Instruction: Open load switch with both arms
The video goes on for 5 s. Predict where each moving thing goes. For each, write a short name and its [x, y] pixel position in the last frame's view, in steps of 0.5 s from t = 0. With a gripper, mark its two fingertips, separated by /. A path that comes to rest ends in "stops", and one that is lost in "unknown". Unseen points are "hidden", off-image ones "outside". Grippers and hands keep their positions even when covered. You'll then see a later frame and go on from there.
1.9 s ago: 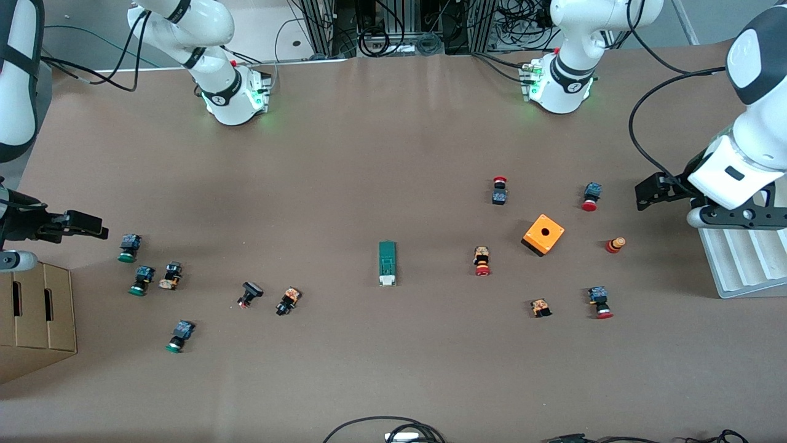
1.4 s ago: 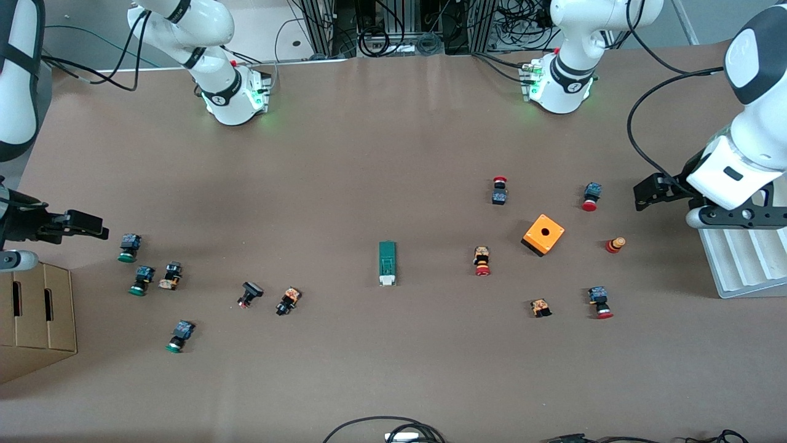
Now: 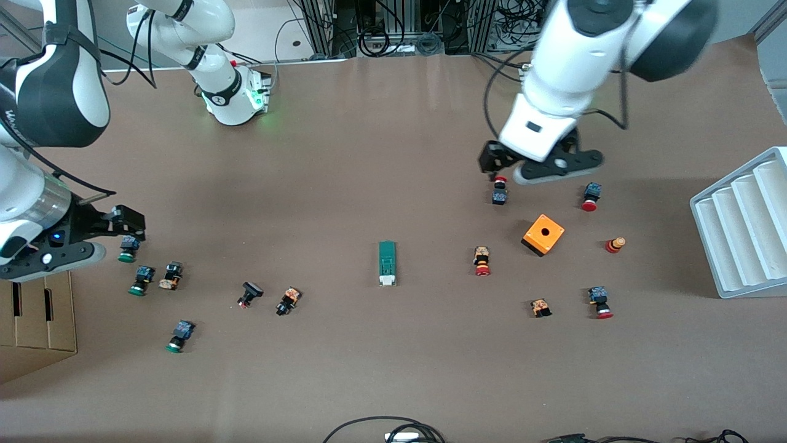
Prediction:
robot's left gripper: [492, 178]/[536, 170] [436, 180]/[478, 172] [382, 185]/[420, 176] [368, 197]/[404, 189] [363, 212]/[397, 207] [371, 224]/[403, 220] [370, 235]/[401, 234] [369, 241]/[398, 239] [375, 244]/[391, 243] stops
robot's right gripper: [94, 251]/[142, 238] [134, 267]/[178, 252] [150, 279]/[193, 263] [185, 297]/[224, 281] [224, 314]/[261, 296] [253, 321]/[288, 302] [310, 308]/[341, 285] [323, 304]/[350, 278] [342, 303]/[363, 273] [349, 306]/[367, 276] [353, 305]/[369, 275]

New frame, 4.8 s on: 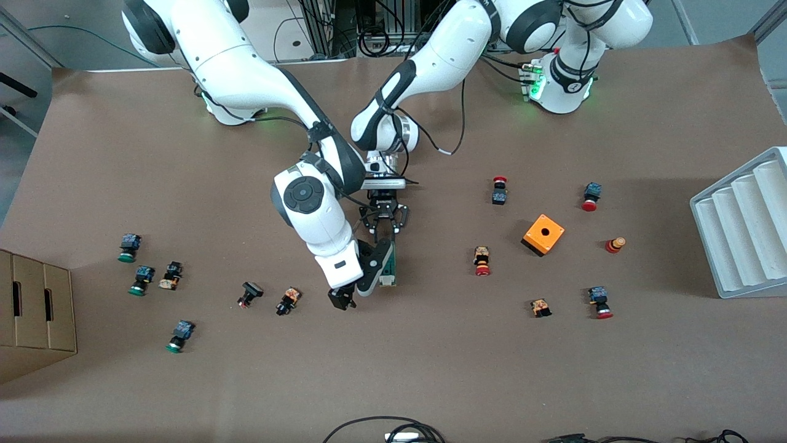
robot's right gripper: [353, 305]/[368, 275] [357, 305]/[370, 274] [368, 303]/[379, 273] [372, 303]/[382, 274] [374, 302]/[382, 273] [378, 298]/[386, 269] stops

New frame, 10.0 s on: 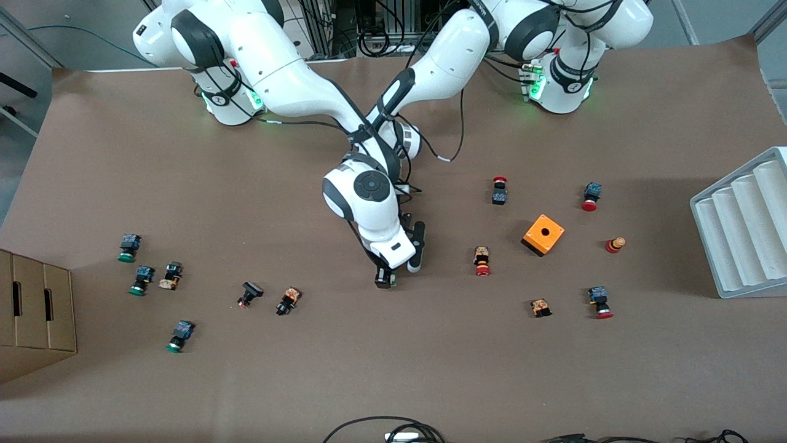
robot's right gripper: [387, 286]/[390, 269] [386, 284]/[389, 267] [385, 283]/[388, 266] [384, 281]/[387, 264] [383, 279]/[386, 262] [382, 277]/[385, 260] [382, 273]/[384, 256] stops

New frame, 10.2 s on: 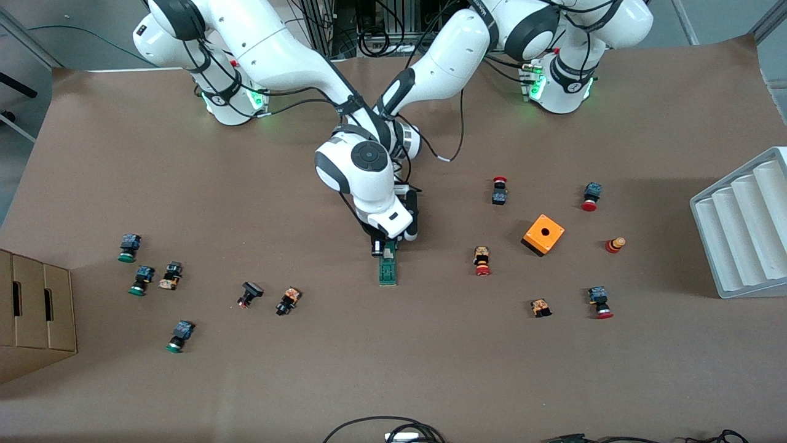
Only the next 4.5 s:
robot's right gripper: [380, 256]/[381, 244] [379, 255]/[379, 243] [380, 254]/[380, 242] [380, 254]/[381, 242] [380, 253]/[381, 242] [380, 253]/[381, 242] [381, 253]/[381, 242] [381, 255]/[382, 240] [377, 256]/[383, 228] [374, 255]/[387, 225]

